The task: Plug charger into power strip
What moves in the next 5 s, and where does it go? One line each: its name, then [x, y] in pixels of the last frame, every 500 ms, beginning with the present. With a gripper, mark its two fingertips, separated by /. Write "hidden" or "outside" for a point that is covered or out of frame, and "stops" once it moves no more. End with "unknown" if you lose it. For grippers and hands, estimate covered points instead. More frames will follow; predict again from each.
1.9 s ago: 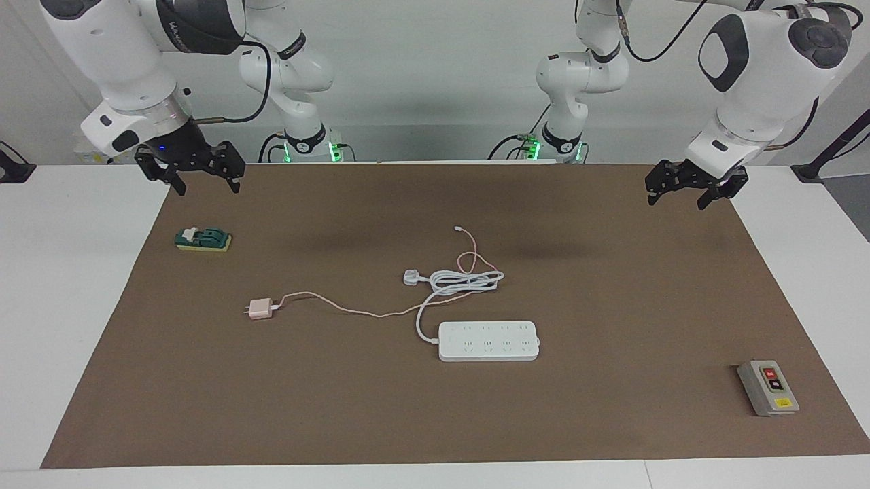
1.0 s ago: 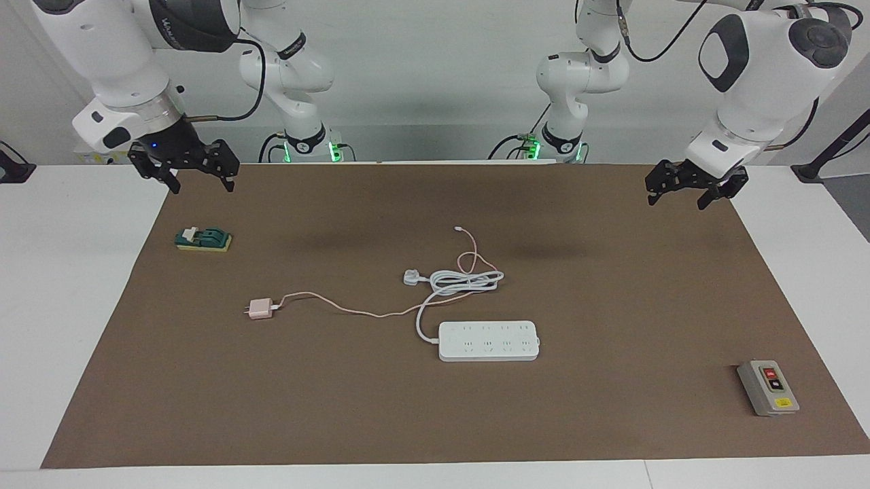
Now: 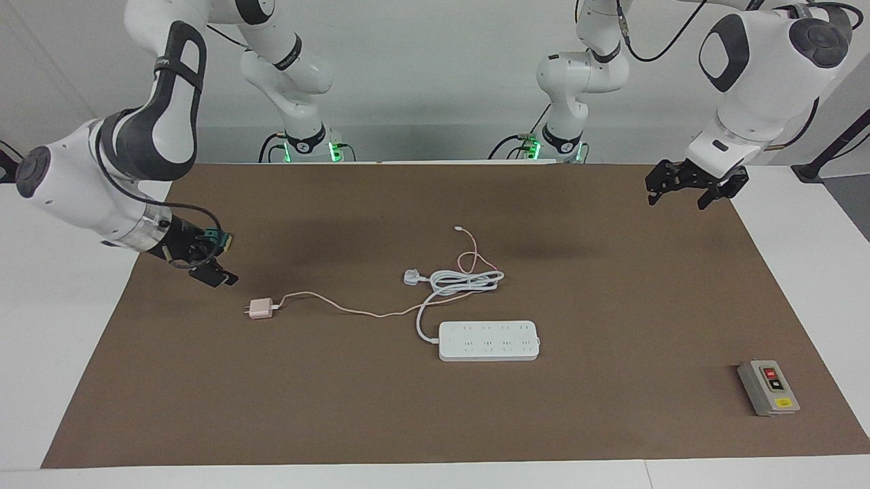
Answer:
pink charger with cable: [260, 308] [260, 308] [260, 308] [260, 309] [262, 313] [274, 312] [352, 280] [439, 250] [495, 236] [513, 229] [523, 225]
robot's left gripper: [653, 201]/[699, 205] [653, 201]/[699, 204] [653, 201]/[699, 204] [653, 201]/[699, 204] [654, 201]/[699, 204] [651, 201]/[696, 205] [645, 202]/[687, 209] [628, 210]/[651, 224] [599, 209]/[600, 226] [568, 202]/[563, 225] [551, 206]/[541, 229]
robot's right gripper: [221, 255]/[234, 281] [245, 280]/[250, 311] [251, 290]/[254, 321] [260, 301]/[261, 331] [263, 309]/[263, 326] [286, 305]/[289, 322] [351, 275]/[355, 294] [433, 246]/[438, 265] [487, 231]/[491, 249] [511, 221]/[515, 239] [515, 219]/[520, 237]

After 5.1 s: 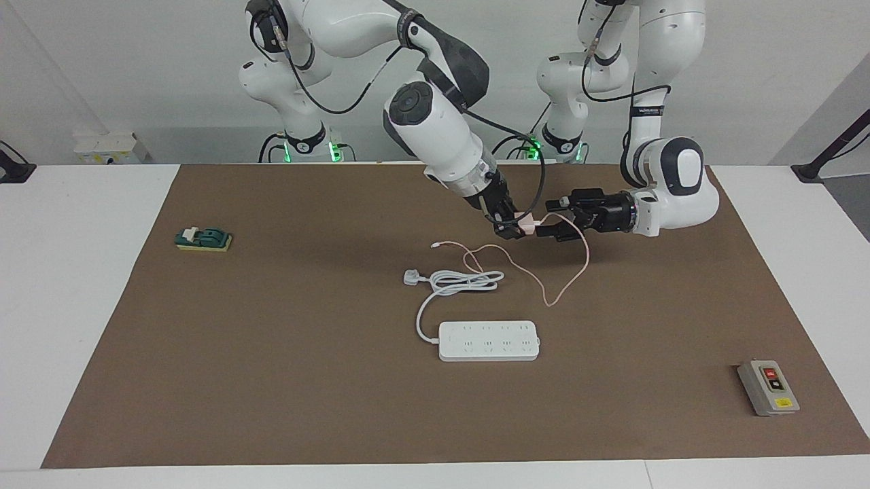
pink charger with cable: [525, 224] [527, 223] [527, 223] [527, 223] [527, 224] [529, 225] [547, 239] [582, 269] [584, 299] [549, 308] [547, 309]
robot's left gripper: [549, 207]/[539, 231] [544, 204]/[534, 232] [533, 203]/[526, 231] [532, 213]/[527, 234] [526, 219]/[524, 230] [527, 219]/[526, 230] [548, 224]/[549, 235] [597, 263]/[604, 270] [588, 301]/[599, 304] [537, 306]/[549, 308] [544, 308]/[557, 310]
robot's right gripper: [516, 219]/[520, 236] [517, 218]/[521, 235] [517, 218]/[521, 235] [517, 217]/[521, 235] [516, 218]/[521, 236] [518, 218]/[523, 236] [498, 219]/[503, 255] [435, 242]/[433, 281] [385, 253]/[393, 287] [329, 254]/[350, 281] [260, 253]/[294, 266]

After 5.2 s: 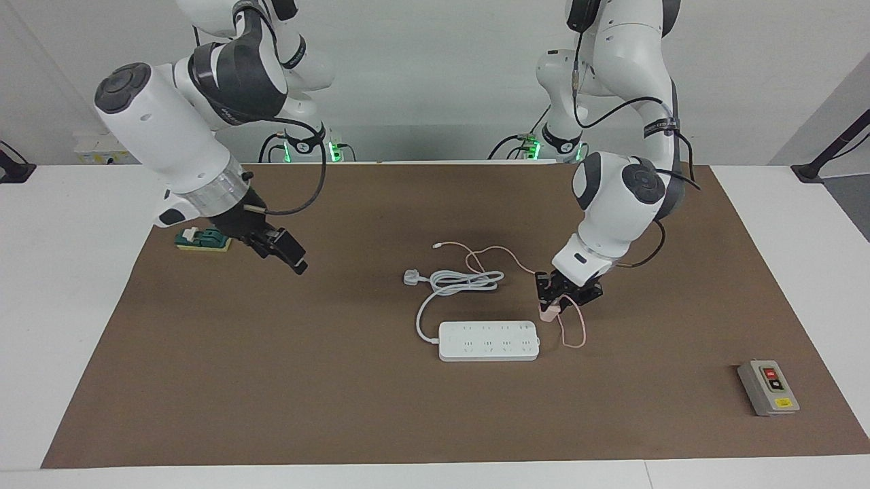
pink charger with cable: [551, 310] [539, 310] [532, 314] [533, 323] [528, 323] [523, 320] stops
robot's left gripper: [544, 308]/[557, 310] [534, 306]/[548, 310] [527, 309]/[537, 319] [535, 321]/[543, 331] [523, 318]/[529, 328] [518, 314]/[524, 325] stops
robot's right gripper: [247, 248]/[285, 257] [217, 214]/[262, 214] [198, 171]/[246, 170] [189, 175]/[239, 176] [191, 169]/[241, 170] stops

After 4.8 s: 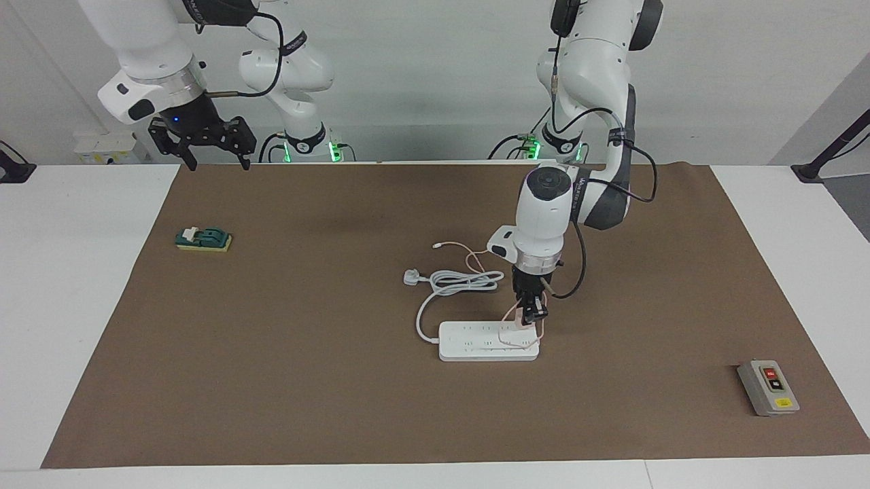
robot's left gripper: [521, 312]/[525, 322] [517, 313]/[521, 324] [518, 314]/[522, 325] [521, 314]/[524, 326] [522, 315]/[524, 327] [522, 315]/[523, 327] [523, 316]/[524, 327] [522, 318]/[524, 330] [522, 318]/[524, 330] [523, 319]/[525, 333] [537, 318]/[546, 353]

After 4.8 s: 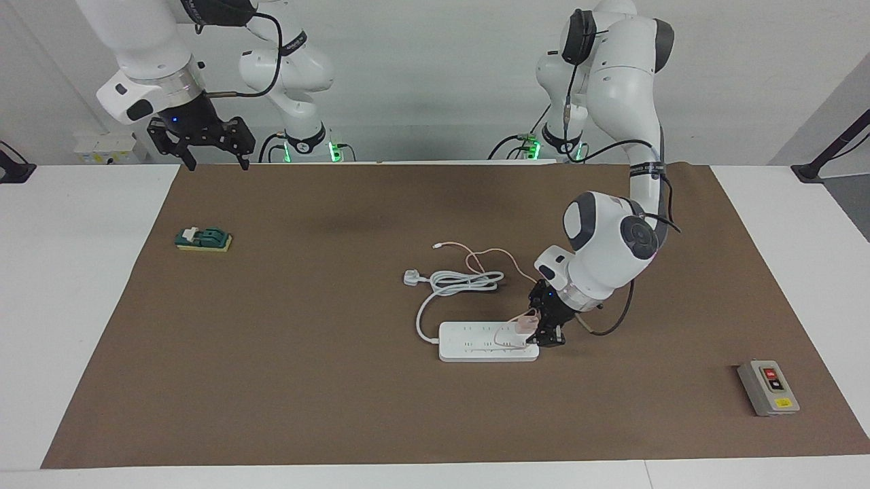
robot's left gripper: [530, 319]/[536, 346] [547, 319]/[562, 356] [569, 320]/[591, 357] [583, 312]/[614, 347] [614, 281]/[657, 308] [634, 243]/[680, 260] [640, 224]/[684, 226] [638, 209]/[680, 209] [665, 206]/[705, 201] [685, 199]/[727, 192] [681, 190]/[722, 184]

